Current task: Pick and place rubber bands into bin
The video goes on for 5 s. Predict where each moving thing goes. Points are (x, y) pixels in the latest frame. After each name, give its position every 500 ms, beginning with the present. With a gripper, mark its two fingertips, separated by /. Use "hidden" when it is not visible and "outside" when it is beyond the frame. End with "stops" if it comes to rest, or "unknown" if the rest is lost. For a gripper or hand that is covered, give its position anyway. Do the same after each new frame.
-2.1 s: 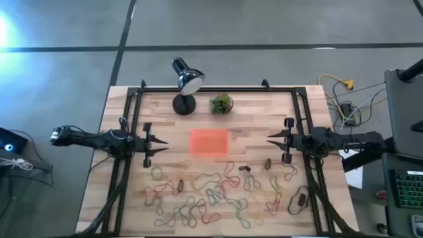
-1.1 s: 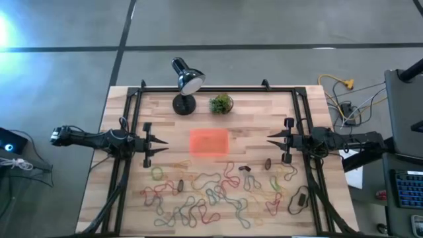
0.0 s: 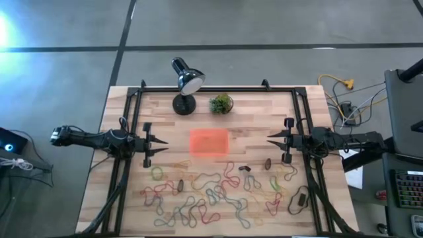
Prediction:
robot's left gripper: (169, 145)/(169, 149) (169, 145)/(169, 148) (169, 145)/(169, 148) (161, 135)/(161, 139) (164, 136)/(164, 140) (168, 138)/(168, 142) (170, 140)/(170, 144) (174, 143)/(173, 147) stops
robot's right gripper: (267, 141)/(267, 138) (267, 140)/(267, 138) (267, 140)/(267, 138) (274, 137)/(273, 134) (266, 145)/(265, 143) (263, 150)/(262, 148) (263, 155)/(263, 151) (268, 161)/(269, 157) (268, 162)/(270, 157) (270, 163)/(272, 157) (267, 164)/(269, 160)

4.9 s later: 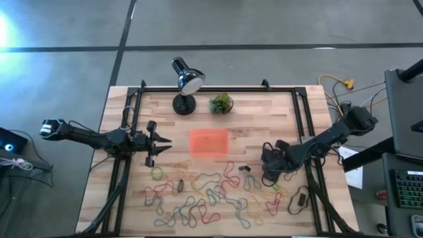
black rubber band bundle: hidden hidden (247, 148) (228, 140) hidden hidden hidden (211, 138) stops
robot's left gripper: (174, 143)/(174, 147) (174, 143)/(174, 146) (174, 143)/(174, 146) (174, 141)/(174, 145) (174, 141)/(174, 145) (174, 142)/(174, 146) (179, 156)/(178, 159) (185, 171)/(184, 174) (186, 178)/(185, 182) (183, 179)/(182, 182) (182, 179)/(181, 182)
robot's right gripper: (268, 164)/(270, 159) (267, 162)/(267, 162) (251, 150)/(251, 150) (227, 137)/(227, 137) (214, 136)/(214, 135) (216, 136)/(217, 132) (227, 161)/(226, 156) (245, 168)/(244, 164) (259, 162)/(259, 159) stops

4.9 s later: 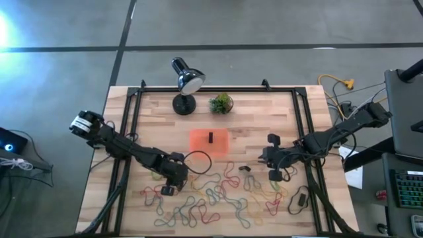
black rubber band bundle: (180, 186) (179, 186) (178, 186) hidden hidden (204, 143) (202, 134) (203, 134) hidden (205, 145) (205, 145)
robot's left gripper: (182, 179)/(181, 182) (179, 180)/(178, 183) (178, 180)/(177, 183) (178, 182)/(178, 182) (192, 176)/(192, 176) (203, 141)/(203, 141) (201, 130)/(201, 130) (201, 132)/(201, 132) (203, 134)/(203, 138) (205, 136)/(206, 140) (205, 138)/(205, 141)
robot's right gripper: (259, 161)/(258, 159) (258, 161)/(258, 159) (257, 162)/(257, 160) (257, 162)/(257, 160) (258, 162)/(258, 160) (258, 163)/(258, 161) (257, 163)/(257, 160) (257, 162)/(257, 159) (256, 162)/(257, 159) (251, 166)/(251, 163) (247, 170)/(247, 168)

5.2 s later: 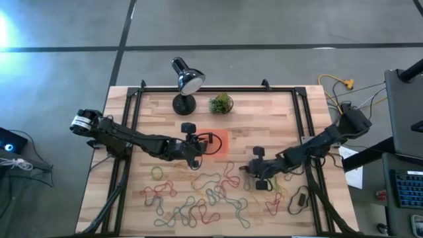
black rubber band bundle: (245, 169) (245, 168) (245, 168) (242, 162) (229, 142) (222, 137) (220, 142) (219, 151) stops
robot's left gripper: (205, 138)/(205, 141) (203, 138)/(204, 142) (203, 138)/(204, 142) (203, 138)/(204, 142) (203, 139)/(204, 142) (202, 141)/(203, 144) (201, 146)/(202, 149) (182, 157)/(182, 161) (158, 164)/(158, 167) (155, 166)/(155, 169) (155, 166)/(155, 169)
robot's right gripper: (246, 171)/(246, 169) (244, 170)/(244, 168) (246, 169)/(246, 167) (243, 166)/(243, 166) (230, 143)/(230, 143) (221, 137)/(221, 137) (216, 142)/(216, 139) (221, 143)/(220, 138) (228, 158)/(227, 154) (232, 171)/(231, 167) (233, 170)/(232, 168)

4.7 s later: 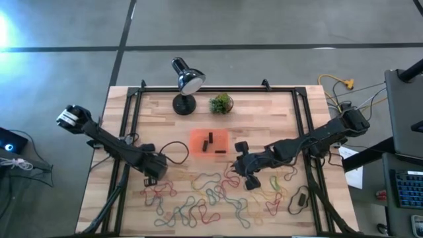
light green rubber band: hidden hidden hidden hidden hidden (184, 143) (194, 142) (205, 141) (211, 143) stops
robot's left gripper: (155, 166)/(155, 169) (155, 166)/(155, 169) (156, 167)/(156, 167) (163, 159)/(163, 159) (171, 146)/(171, 146) (183, 137)/(183, 137) (196, 135)/(196, 135) (202, 136)/(202, 137) (206, 135)/(206, 136) stops

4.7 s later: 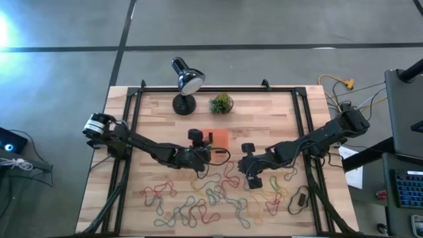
light green rubber band: (213, 147) (210, 143) (208, 140) stops
light green rubber band: (274, 184) (274, 184) (274, 184) hidden hidden hidden hidden hidden (246, 151) (233, 143) (225, 143)
robot's left gripper: (210, 141)/(211, 144) (205, 134)/(205, 138) (206, 133)/(206, 137) (203, 139)/(204, 143) (203, 140)/(203, 144) (203, 140)/(204, 144) (204, 140)/(204, 144) (204, 140)/(205, 144) (206, 140)/(206, 144) (206, 140)/(206, 144) (201, 142)/(202, 146)
robot's right gripper: (239, 170)/(238, 168) (238, 170)/(237, 168) (242, 172)/(242, 169) (267, 180)/(267, 178) (272, 178)/(272, 176) (272, 178)/(272, 176) (271, 176)/(271, 175) (259, 167)/(259, 167) (249, 142)/(249, 142) (230, 137)/(230, 137) (223, 136)/(223, 136)

